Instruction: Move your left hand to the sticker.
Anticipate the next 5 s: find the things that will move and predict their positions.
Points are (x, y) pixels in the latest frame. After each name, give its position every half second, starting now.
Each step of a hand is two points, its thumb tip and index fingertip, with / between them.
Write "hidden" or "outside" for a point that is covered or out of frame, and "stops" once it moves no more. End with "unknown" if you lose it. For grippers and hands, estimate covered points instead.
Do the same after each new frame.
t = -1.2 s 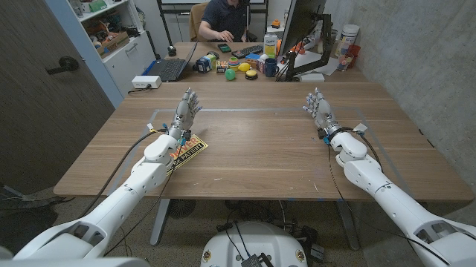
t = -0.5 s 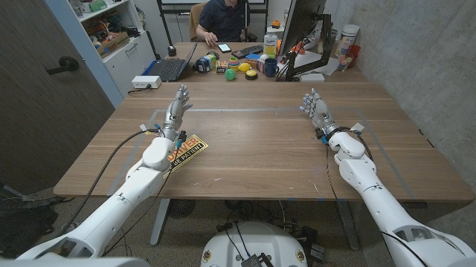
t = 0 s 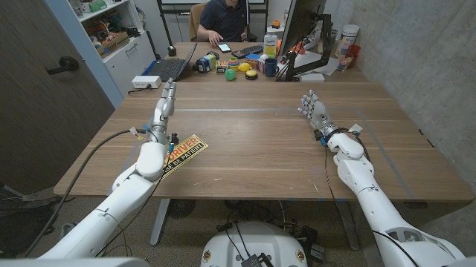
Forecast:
left robot hand: (175, 85)/(171, 79) (171, 84)/(161, 74) (168, 83)/(151, 70) (173, 93)/(153, 75) (178, 104)/(158, 82) (181, 115)/(163, 94) (185, 126)/(167, 106) (189, 135)/(175, 117) (190, 141)/(181, 126) (189, 143)/(183, 130) (187, 144)/(183, 133)

